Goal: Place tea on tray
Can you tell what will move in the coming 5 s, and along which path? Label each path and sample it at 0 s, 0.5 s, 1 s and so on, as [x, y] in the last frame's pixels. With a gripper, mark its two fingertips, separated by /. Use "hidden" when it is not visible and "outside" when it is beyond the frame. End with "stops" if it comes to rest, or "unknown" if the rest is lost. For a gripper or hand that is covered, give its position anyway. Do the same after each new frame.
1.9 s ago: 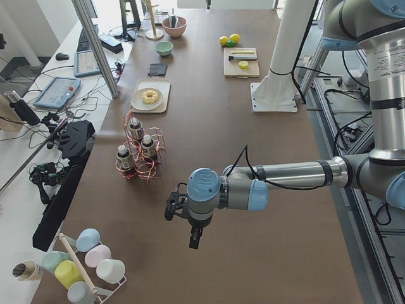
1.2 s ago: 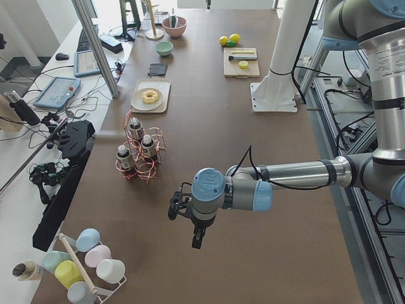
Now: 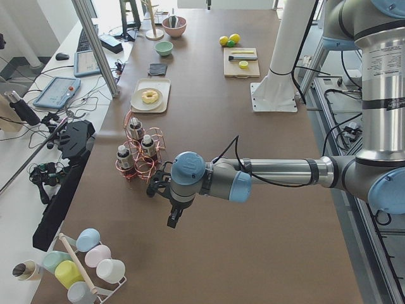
robot's left gripper: [174, 222]/[183, 200] [165, 209]/[177, 188] [151, 172]/[162, 153] [149, 150]/[157, 134] [145, 143]/[152, 129] [142, 144]/[149, 130] [140, 145]/[147, 132] [140, 144]/[147, 131] [141, 144]/[148, 132] [142, 145]/[148, 134] [143, 140]/[146, 135]

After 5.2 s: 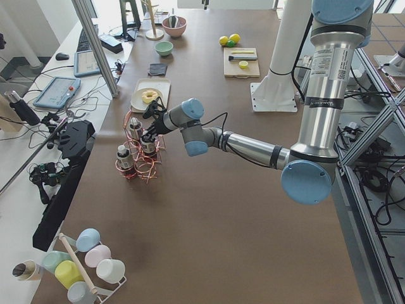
tea bottle with white cap: [149, 146] [148, 138] [151, 125] [165, 110] [181, 95] [192, 86] [195, 86] [199, 86] stops
robot's left gripper: [143, 138]/[146, 133] [140, 129]/[143, 124] [141, 114]/[145, 108] [156, 99]/[159, 94] [173, 80]/[176, 77] [190, 72]/[193, 69] [196, 73]/[199, 70] [197, 73]/[200, 70] [197, 74]/[200, 71] [194, 74]/[199, 69] [184, 74]/[193, 66]

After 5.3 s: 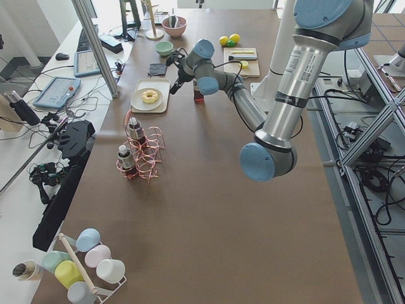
robot's left gripper: [172, 93]/[181, 82] [176, 146]/[184, 133] [166, 184]/[177, 168] [178, 202]/[188, 183] [180, 202]/[189, 182] [179, 201]/[188, 182] [178, 202]/[188, 183] [179, 205]/[189, 185] stops
robot's right gripper: [200, 13]/[197, 8] [198, 14]/[194, 9] [197, 16]/[194, 12] [196, 16]/[192, 12] [189, 24]/[185, 20] [187, 46]/[186, 41] [195, 61]/[195, 54] [200, 74]/[201, 65] [199, 78]/[200, 70] [198, 81]/[199, 73] [198, 80]/[198, 74]

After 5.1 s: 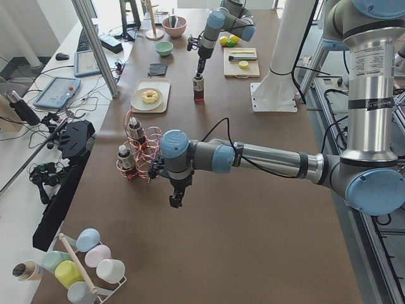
tea bottle with white cap: [199, 88] [187, 81] [175, 74] [165, 69] [160, 70] [155, 71] [153, 72] stops
robot's right gripper: [198, 80]/[198, 75] [196, 77]/[196, 73] [181, 66]/[181, 63] [158, 59]/[159, 56] [150, 59]/[151, 56] [150, 60]/[152, 57] [150, 63]/[151, 60] [150, 64]/[152, 61] [149, 63]/[152, 56] [156, 46]/[158, 39] [181, 26]/[180, 19]

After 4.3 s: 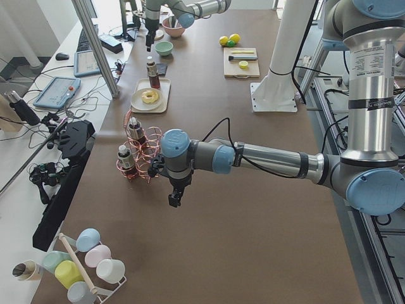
robot's left gripper: [178, 204]/[188, 185] [180, 206]/[190, 187] [181, 208]/[191, 188] [182, 209]/[191, 189] [183, 211]/[192, 191] [183, 212]/[192, 192] [183, 212]/[191, 192] [183, 213]/[191, 193] [182, 213]/[191, 193] [183, 214]/[192, 194] [184, 217]/[192, 196]
robot's right gripper: [149, 55]/[152, 48] [170, 34]/[170, 27] [193, 17]/[190, 10] [209, 7]/[206, 1] [214, 6]/[212, 0] stops

